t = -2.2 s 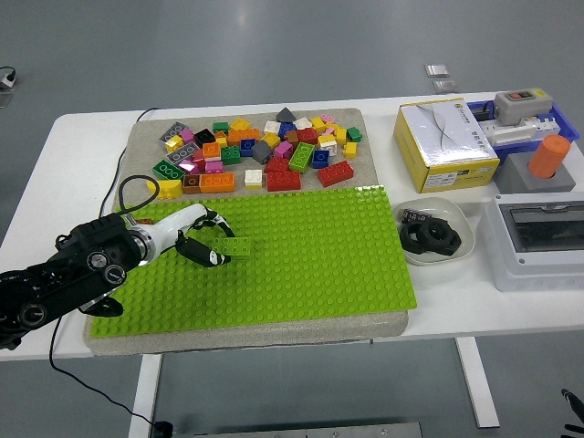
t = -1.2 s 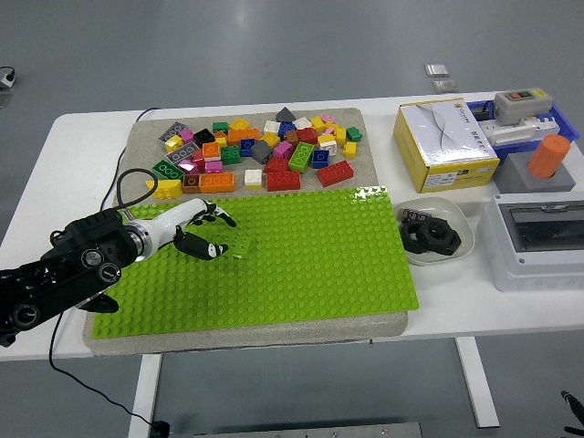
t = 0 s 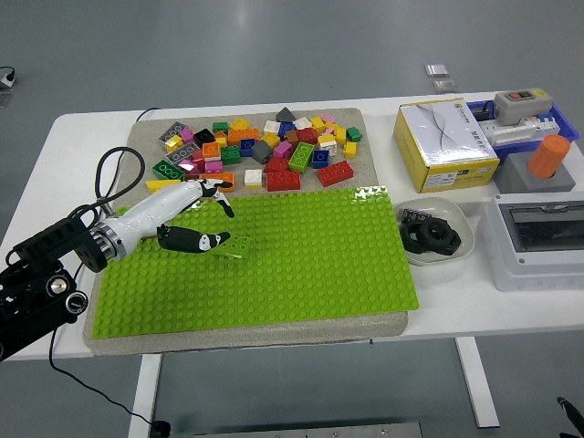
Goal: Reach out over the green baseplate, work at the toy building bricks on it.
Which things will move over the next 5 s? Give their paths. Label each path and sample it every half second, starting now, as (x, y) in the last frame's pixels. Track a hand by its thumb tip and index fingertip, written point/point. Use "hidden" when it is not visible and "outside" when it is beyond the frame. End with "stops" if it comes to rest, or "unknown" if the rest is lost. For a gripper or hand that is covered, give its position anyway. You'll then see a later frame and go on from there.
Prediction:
left robot hand: (228, 235)/(233, 216) (241, 241)/(242, 223) (238, 241)/(237, 223) (232, 244)/(228, 226) (228, 230)/(221, 219) (224, 216)/(215, 213) (213, 212)/(201, 213) (208, 213)/(196, 212) (215, 231)/(200, 226) (222, 238)/(207, 234) (227, 240)/(215, 238)

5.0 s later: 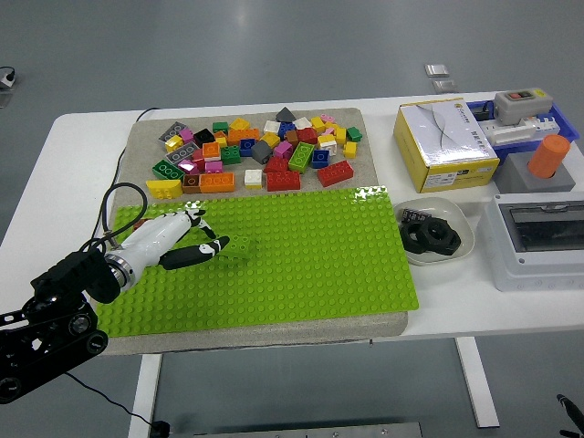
lime green 2x4 brick: (230, 246) (232, 245) (235, 237) stops
left robot hand: (227, 240)/(215, 238) (225, 245)/(214, 245) (222, 241)/(209, 240) (235, 221)/(221, 217) (247, 220)/(232, 218) (255, 225)/(240, 222) (262, 228)/(247, 226) (247, 219)/(232, 217) (241, 224)/(226, 223) (238, 234)/(224, 233) (235, 234)/(222, 234)

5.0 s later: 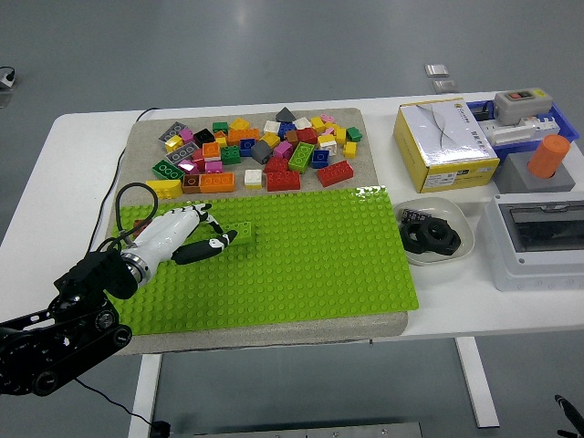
left robot hand: (235, 234)/(222, 234) (239, 233)/(225, 230) (247, 229)/(232, 226) (251, 230)/(237, 227) (251, 233)/(238, 229) (239, 220)/(227, 217) (204, 200)/(195, 192) (152, 189)/(141, 176) (110, 169)/(96, 160) (116, 167)/(107, 152) (133, 170)/(124, 153)
right robot hand: (558, 432)/(556, 397) (557, 431)/(554, 396) (557, 430)/(554, 396) (557, 430)/(554, 395) (557, 430)/(554, 395) (557, 430)/(554, 395) (556, 432)/(552, 397) (550, 434)/(541, 403) (537, 436)/(520, 417) (529, 436)/(508, 428) outside

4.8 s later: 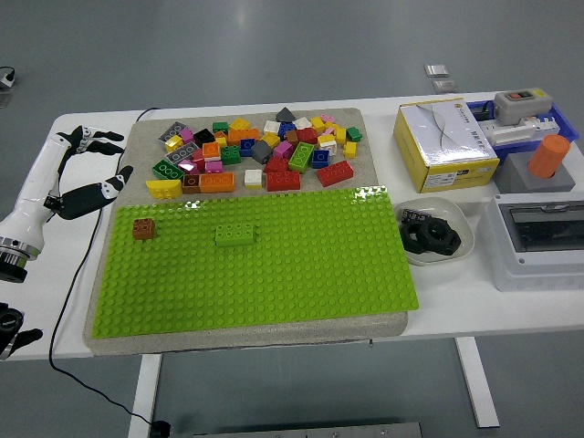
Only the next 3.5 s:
left robot hand: (130, 169)/(121, 151) (136, 171)/(127, 155) (146, 177)/(137, 160) (153, 184)/(146, 167) (159, 189)/(151, 172) (161, 192)/(154, 175) stops

